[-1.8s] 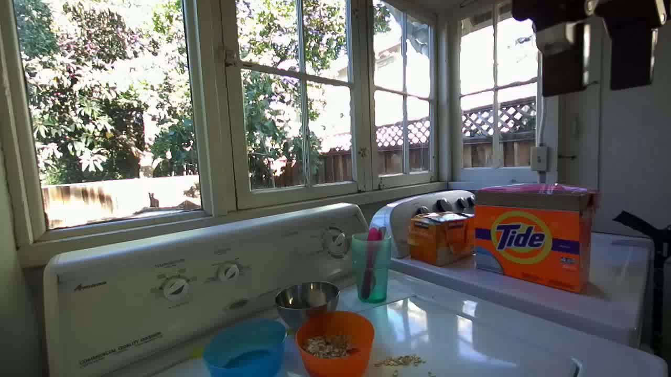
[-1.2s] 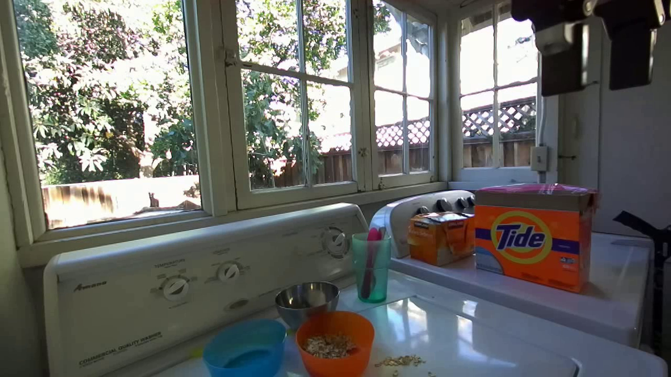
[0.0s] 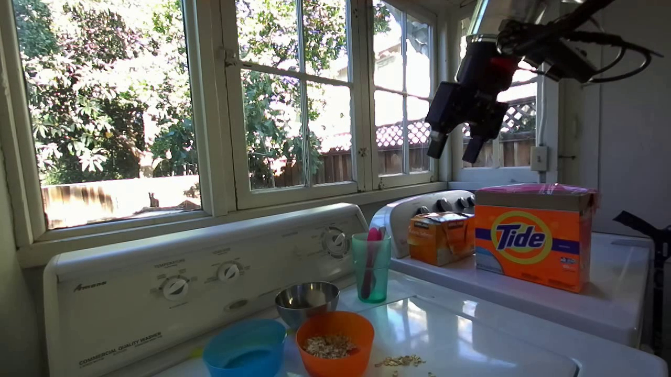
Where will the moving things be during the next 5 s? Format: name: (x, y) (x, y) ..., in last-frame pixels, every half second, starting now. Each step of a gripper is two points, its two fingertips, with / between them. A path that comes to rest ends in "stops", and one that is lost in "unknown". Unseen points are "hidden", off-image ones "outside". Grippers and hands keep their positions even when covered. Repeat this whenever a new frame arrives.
gripper: (467, 162)/(435, 158) (452, 166)/(423, 164) (452, 166)/(422, 164) (440, 161)/(414, 161) (437, 166)/(416, 169) (425, 183)/(407, 182) (420, 198)/(402, 195) (414, 202)/(395, 198) (403, 225)/(382, 221) (391, 228)/(370, 225) (382, 230)/(369, 229)

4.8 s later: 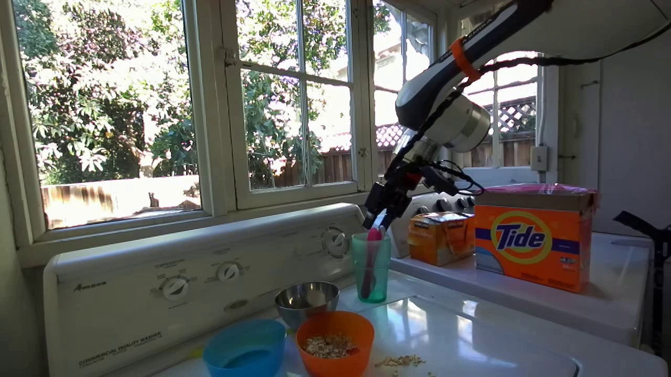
metal spoon: (372, 256) (372, 256) (372, 256) (372, 256) (372, 256) (372, 260) (370, 261) (367, 248) (366, 226) (365, 201) (361, 176)
gripper: (382, 230)/(367, 229) (385, 229)/(374, 227) (384, 232)/(376, 231) (390, 231)/(382, 230) (387, 232)/(381, 231) (383, 232)/(382, 232) (382, 232)/(381, 232) (378, 212)/(377, 212) (374, 195)/(373, 195) (372, 163)/(371, 163) (370, 128)/(369, 128)

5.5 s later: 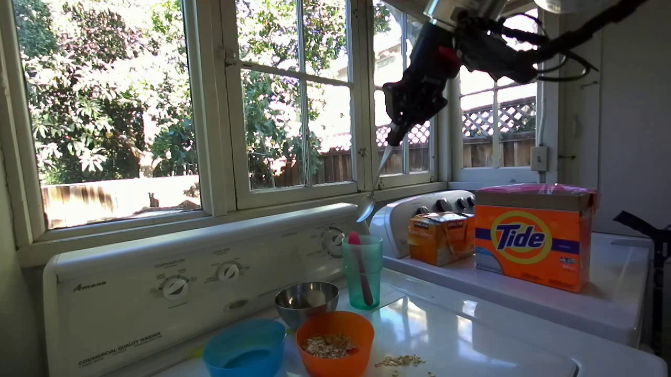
metal spoon: (375, 185) (373, 214) (357, 250) (364, 265) (368, 266) (367, 269) (367, 279) (364, 299) (359, 309) (357, 316) (358, 320)
gripper: (391, 143)/(390, 143) (398, 187)/(396, 187) (386, 206)/(384, 206) (393, 220)/(391, 220) (396, 222)/(394, 221) (396, 224)/(394, 223) (395, 237)/(393, 236) (393, 254)/(391, 254) (386, 271)/(384, 271) (386, 275)/(385, 274) (393, 283)/(391, 282)

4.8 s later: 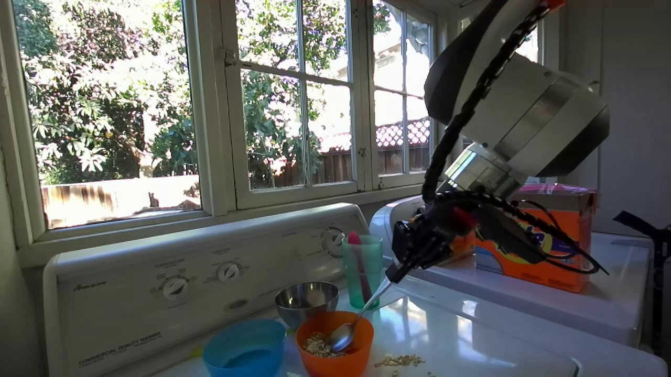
metal spoon: (358, 318) (358, 323) (356, 322) (354, 320) (352, 318) (354, 318) (356, 317) (355, 314) (355, 306) (347, 288) (334, 283)
gripper: (391, 280)/(389, 279) (394, 294)/(392, 293) (394, 313)/(392, 312) (397, 315)/(395, 314) (398, 304)/(397, 302) (402, 304)/(401, 302) (407, 304)/(406, 302) (409, 302)/(408, 300) (407, 296)/(406, 294) (396, 276)/(395, 274) (379, 269)/(378, 267)

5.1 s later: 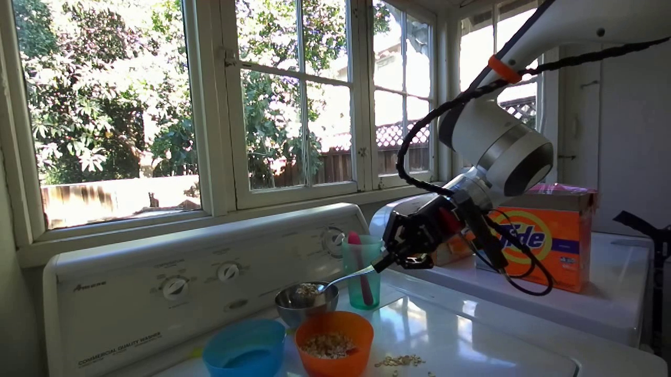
metal spoon: (330, 283) (336, 297) (329, 286) (325, 271) (330, 257) (348, 259) (379, 286) (375, 299) (366, 311) (356, 314) (345, 315)
gripper: (375, 271)/(374, 269) (376, 286)/(375, 285) (372, 272)/(372, 271) (362, 254)/(361, 254) (362, 245)/(361, 245) (379, 227)/(378, 227) (427, 261)/(426, 260) (429, 276)/(427, 275) (414, 282)/(413, 282) (403, 281)/(402, 282) (386, 297)/(385, 297)

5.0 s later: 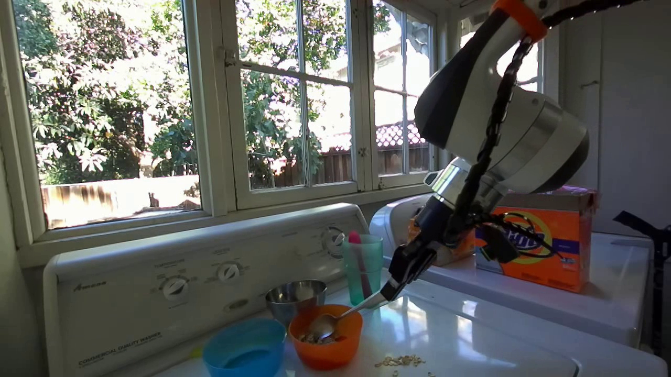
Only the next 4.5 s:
metal spoon: (345, 315) (351, 321) (365, 329) (371, 329) (368, 324) (362, 305) (359, 279) (348, 283) (337, 288) (328, 291)
orange bowl of oats: (326, 336) (327, 336) (329, 337) (337, 341) (342, 344) stops
gripper: (386, 297)/(385, 297) (397, 309)/(396, 309) (415, 310)/(414, 309) (424, 305)/(423, 304) (418, 310)/(417, 309) (411, 287)/(410, 286) (407, 271)/(406, 269) (390, 262)/(389, 260) (375, 274)/(374, 273) (366, 280)/(365, 279)

